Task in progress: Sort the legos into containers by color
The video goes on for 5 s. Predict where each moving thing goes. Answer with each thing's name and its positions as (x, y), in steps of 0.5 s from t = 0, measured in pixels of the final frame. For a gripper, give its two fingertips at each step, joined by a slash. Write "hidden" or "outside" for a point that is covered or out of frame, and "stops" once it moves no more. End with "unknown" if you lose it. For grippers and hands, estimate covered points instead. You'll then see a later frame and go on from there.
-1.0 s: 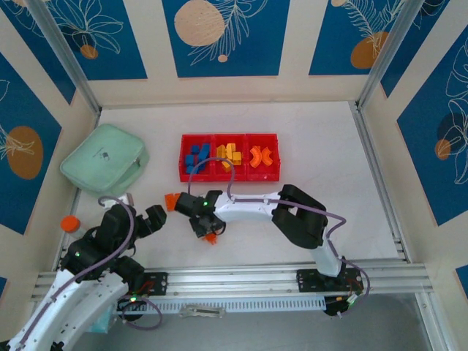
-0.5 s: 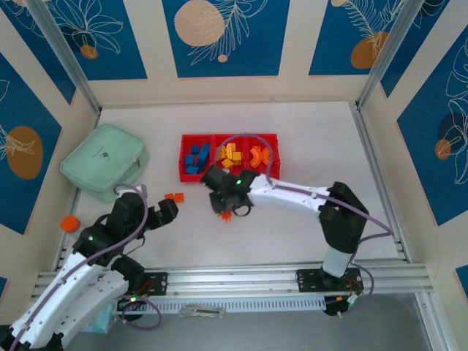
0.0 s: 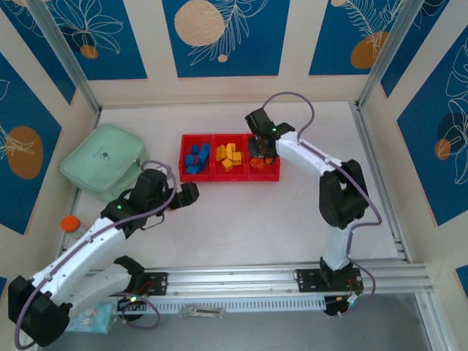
robot's left gripper: (171, 197)/(194, 190) (172, 190)/(195, 183) (153, 202)/(176, 194) (140, 214)/(164, 203) (139, 214)/(162, 203) (139, 214)/(163, 203) (140, 213)/(163, 202) (150, 208)/(173, 199) (165, 196)/(187, 187) (161, 197)/(184, 189) (134, 209)/(158, 197)
robot's right gripper: (257, 151)/(264, 151) (247, 145)/(265, 144) (205, 191)/(223, 184) (184, 203)/(198, 195) (181, 203)/(193, 193) (178, 200)/(188, 189) (180, 196)/(184, 191) (204, 179)/(211, 175) (259, 148)/(267, 147) (239, 152)/(257, 148) (181, 195)/(200, 187)

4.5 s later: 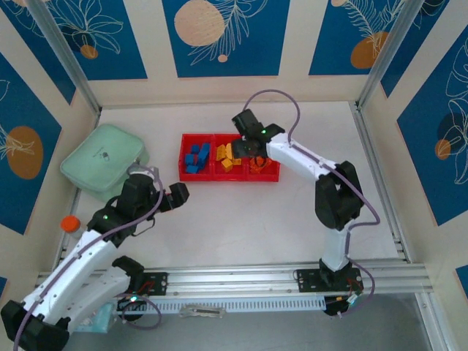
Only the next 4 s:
robot's left gripper: (161, 197)/(184, 189) (135, 209)/(158, 197) (124, 219)/(148, 206) (124, 219)/(148, 206) (131, 214)/(154, 202) (155, 194)/(177, 184) (168, 181)/(190, 172) (136, 173)/(163, 166) (131, 176)/(156, 174)
robot's right gripper: (240, 151)/(258, 148) (182, 195)/(201, 187) (162, 203)/(180, 194) (169, 203)/(176, 199) (181, 199)/(187, 195) (246, 161)/(253, 160) (262, 147)/(272, 147) (290, 146)/(317, 150) (301, 166)/(326, 169)

